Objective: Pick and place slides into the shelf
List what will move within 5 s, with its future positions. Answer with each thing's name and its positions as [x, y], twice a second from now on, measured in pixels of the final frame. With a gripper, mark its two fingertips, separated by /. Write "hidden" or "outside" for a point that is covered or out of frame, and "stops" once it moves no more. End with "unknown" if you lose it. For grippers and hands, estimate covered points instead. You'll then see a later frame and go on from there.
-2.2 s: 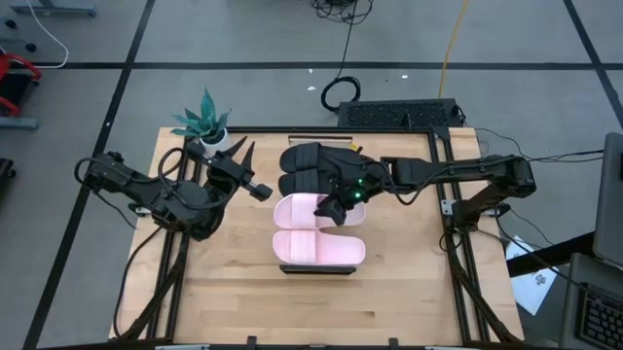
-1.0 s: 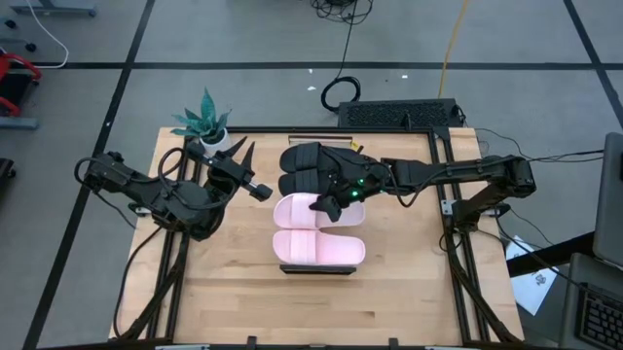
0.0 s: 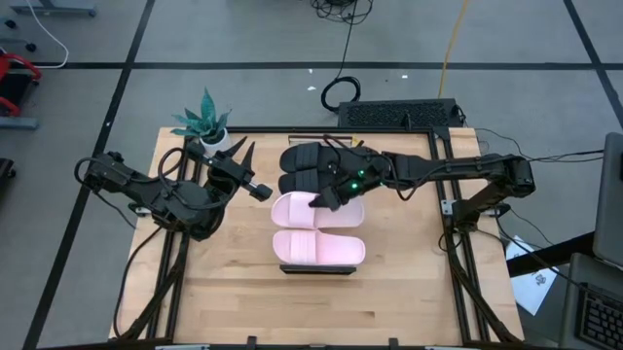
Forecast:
pink slide sandal: [317, 210] [320, 213] [320, 213] [318, 206] [327, 217] [331, 222] [332, 217] [330, 210] stops
robot's right gripper: [309, 205]/[309, 205] [312, 207]/[312, 207] [312, 207]/[312, 207] [311, 197]/[311, 197] [320, 205]/[320, 205] [323, 207]/[323, 207] [325, 201]/[325, 201] [324, 193]/[324, 193] [320, 186]/[320, 186] [321, 195]/[321, 195] [322, 194]/[322, 194]

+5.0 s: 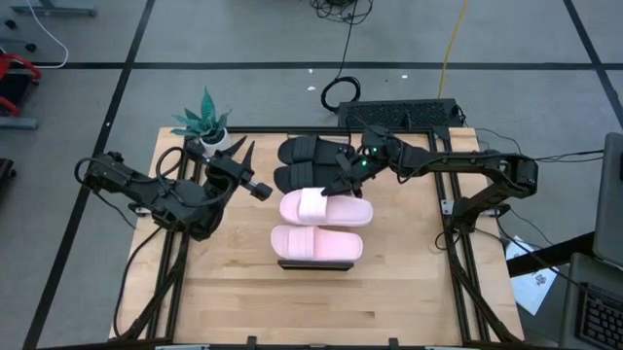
pink slide sandal: [326, 208] [325, 207] [324, 206] [321, 205] [319, 207] [318, 210] [315, 206] stops
robot's left gripper: [247, 135]/[254, 139] [247, 135]/[254, 140] [253, 134]/[260, 139] [257, 129]/[264, 134] [258, 131]/[265, 136] [259, 132]/[265, 137] [259, 132]/[265, 137] [259, 132]/[265, 137] [259, 135]/[265, 139] [270, 171]/[274, 176] [276, 198]/[280, 202]
robot's right gripper: [322, 194]/[322, 194] [321, 191]/[321, 191] [321, 195]/[321, 195] [319, 191]/[319, 191] [313, 198]/[313, 198] [315, 199]/[315, 199] [313, 193]/[313, 194] [315, 195]/[316, 196] [316, 189]/[316, 191] [316, 183]/[316, 184] [320, 171]/[319, 172]

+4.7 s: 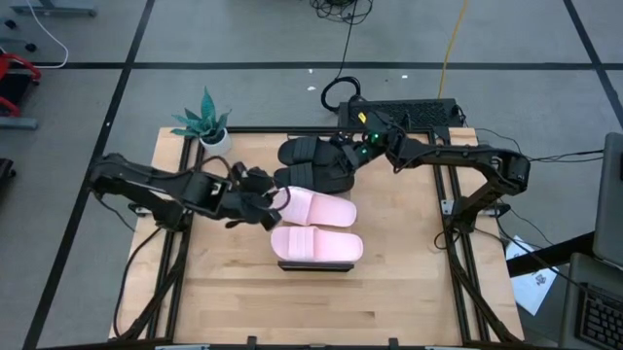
pink slide sandal: [311, 207] [311, 207] [311, 207] [313, 207] [316, 208] [316, 208] [319, 209] [321, 209] stops
pink slide sandal: [316, 245] [316, 245] [316, 245] [319, 245] [322, 245] [322, 245] [323, 245] [324, 245] [328, 246] stops
robot's left gripper: [275, 184]/[278, 189] [278, 204]/[282, 207] [282, 206]/[285, 209] [286, 205]/[289, 208] [288, 204]/[291, 207] [290, 207]/[293, 209] [295, 209]/[298, 211] [297, 212]/[300, 215] [300, 216]/[300, 216] [303, 214]/[303, 214] [302, 221]/[302, 221]
robot's right gripper: [317, 179]/[316, 180] [322, 169]/[321, 170] [324, 169]/[322, 170] [325, 168]/[322, 169] [325, 165]/[323, 165] stops

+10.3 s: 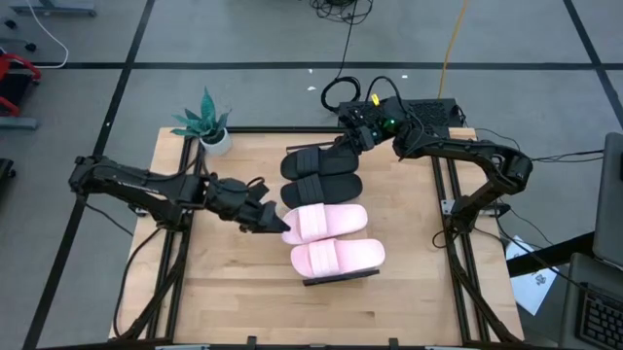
pink slide sandal: [323, 223] [323, 223] [323, 223] [324, 223] [325, 222] [327, 222] [329, 223] [329, 223] [333, 223] stops
pink slide sandal: [338, 258] [338, 258] [338, 258] [338, 258] [339, 257] [342, 256] [345, 256] [345, 256] [348, 255] [353, 254] [354, 255]
robot's left gripper: [283, 231]/[290, 229] [283, 229]/[291, 228] [282, 224]/[288, 222] [275, 226]/[283, 224] [281, 226]/[289, 224] [284, 223]/[292, 222] [290, 224]/[298, 223] [286, 230]/[294, 229] [293, 229]/[294, 229] [298, 225]/[298, 225] [297, 232]/[298, 232]

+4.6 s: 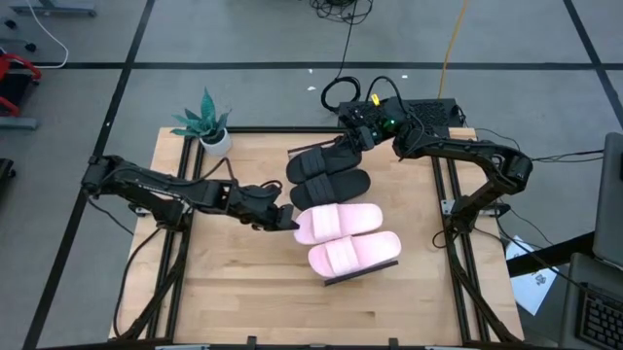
robot's left gripper: [298, 226]/[298, 226] [297, 233]/[297, 233] [302, 225]/[303, 225] [306, 227]/[307, 226] [303, 228]/[306, 228] [301, 225]/[309, 225] [297, 221]/[306, 222] [273, 198]/[281, 199] [259, 201]/[268, 203] stops
robot's right gripper: [324, 153]/[322, 154] [324, 152]/[322, 152] [324, 152]/[322, 152] [323, 152]/[321, 153] [323, 152]/[322, 153] [323, 152]/[322, 153] [323, 152]/[321, 153] [326, 141]/[325, 141] [350, 130]/[348, 131] [384, 142]/[380, 143] [443, 206]/[438, 206]

